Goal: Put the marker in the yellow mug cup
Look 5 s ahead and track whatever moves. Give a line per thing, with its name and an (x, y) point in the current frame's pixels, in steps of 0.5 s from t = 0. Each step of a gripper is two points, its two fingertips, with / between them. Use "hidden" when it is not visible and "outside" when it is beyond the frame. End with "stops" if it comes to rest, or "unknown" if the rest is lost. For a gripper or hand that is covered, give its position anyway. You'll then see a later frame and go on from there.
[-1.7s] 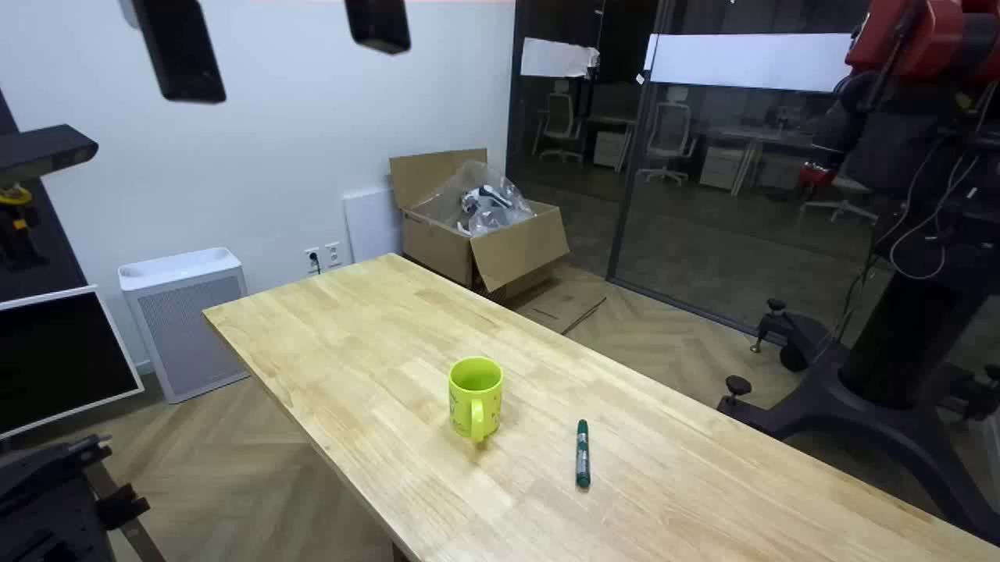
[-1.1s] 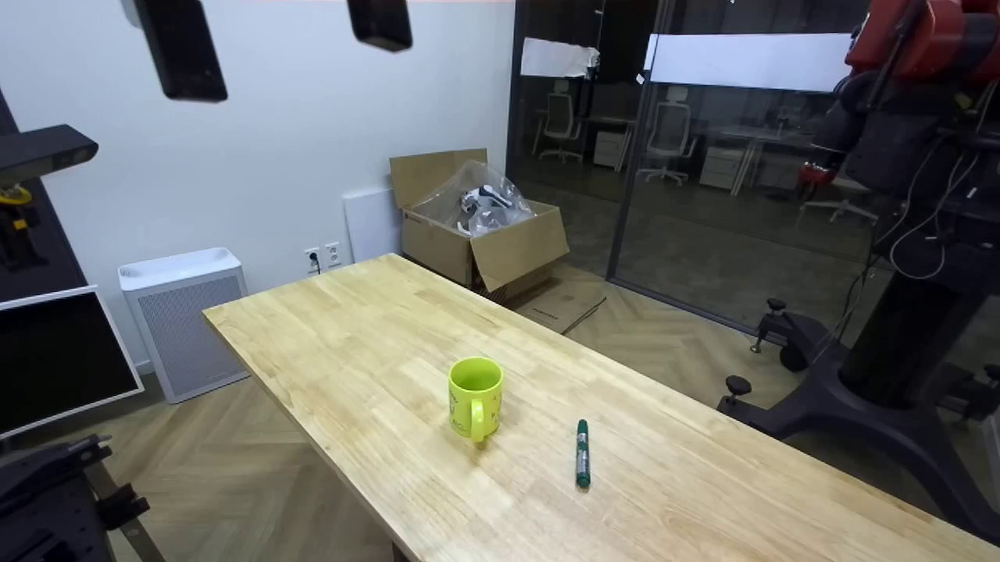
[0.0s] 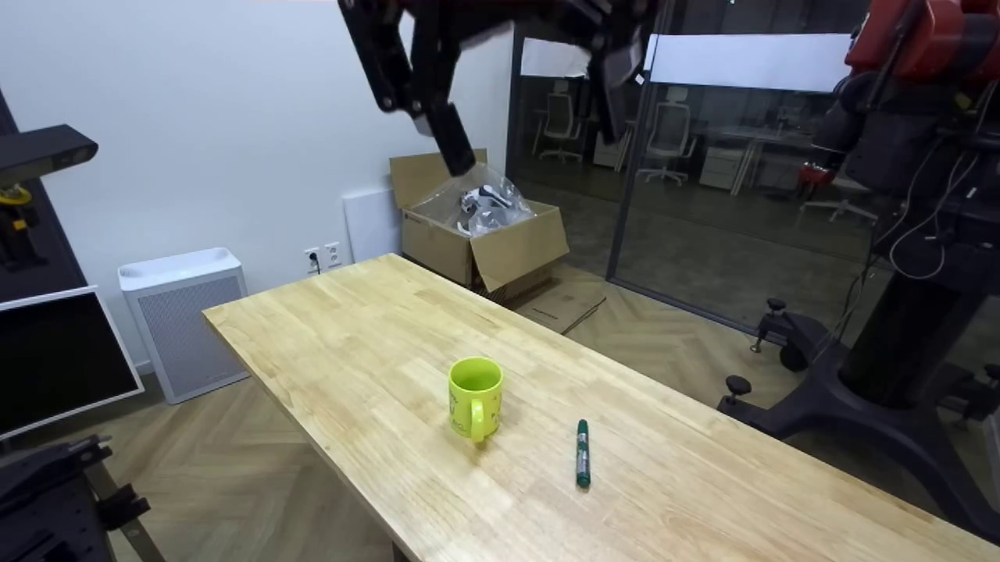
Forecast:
gripper: (615, 130)/(475, 164) (572, 229)/(460, 223) (589, 278)/(480, 265) (672, 335)/(573, 326) (663, 348)/(575, 342) (646, 356)/(568, 351) (589, 405)/(524, 399) (588, 421)/(524, 414) (614, 447)/(549, 437) (626, 461)/(563, 451) (623, 465)/(563, 457)

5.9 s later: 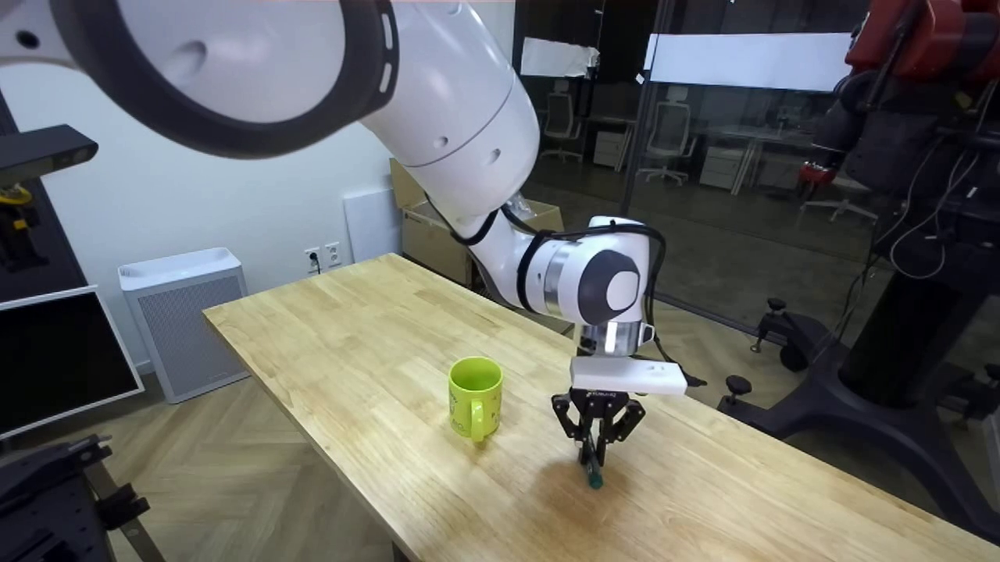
green marker: (591, 456) (571, 438) (550, 392) (525, 344) (518, 340) (511, 336) (481, 319) (462, 311) (466, 311) (469, 327) (471, 347)
gripper: (599, 462)/(584, 461) (578, 449)/(566, 448) (561, 403)/(547, 402) (531, 347)/(517, 348) (521, 339)/(507, 339) (520, 345)/(507, 346) (489, 327)/(478, 328) (471, 319)/(459, 321) (473, 312)/(461, 314) (481, 329)/(468, 330) (482, 351)/(469, 352)

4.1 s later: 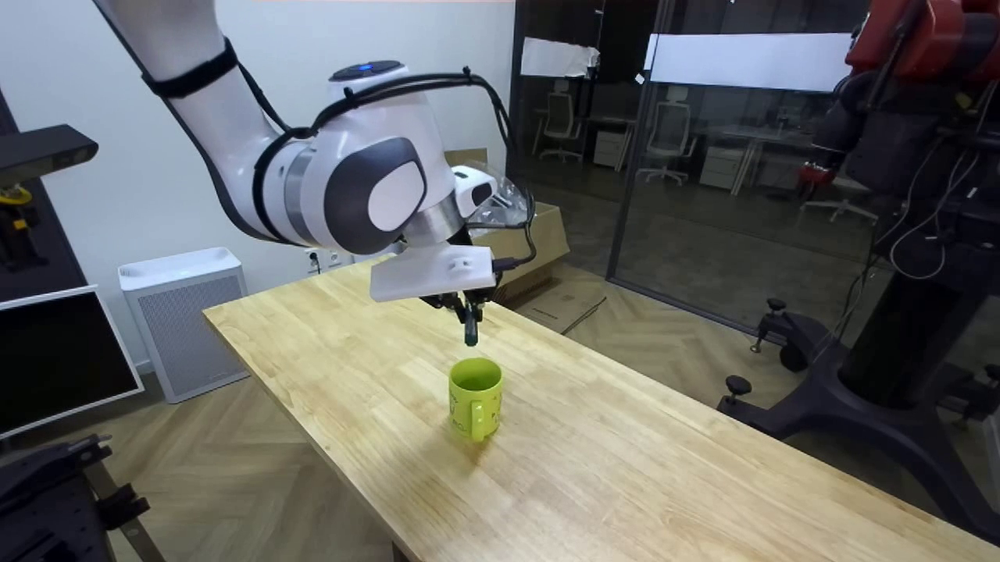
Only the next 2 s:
green marker: (469, 312) (469, 333) (471, 352) (478, 351) (478, 346)
gripper: (479, 315)/(466, 317) (479, 335)/(466, 336) (483, 356)/(470, 357) (487, 357)/(474, 359) (489, 350)/(477, 352)

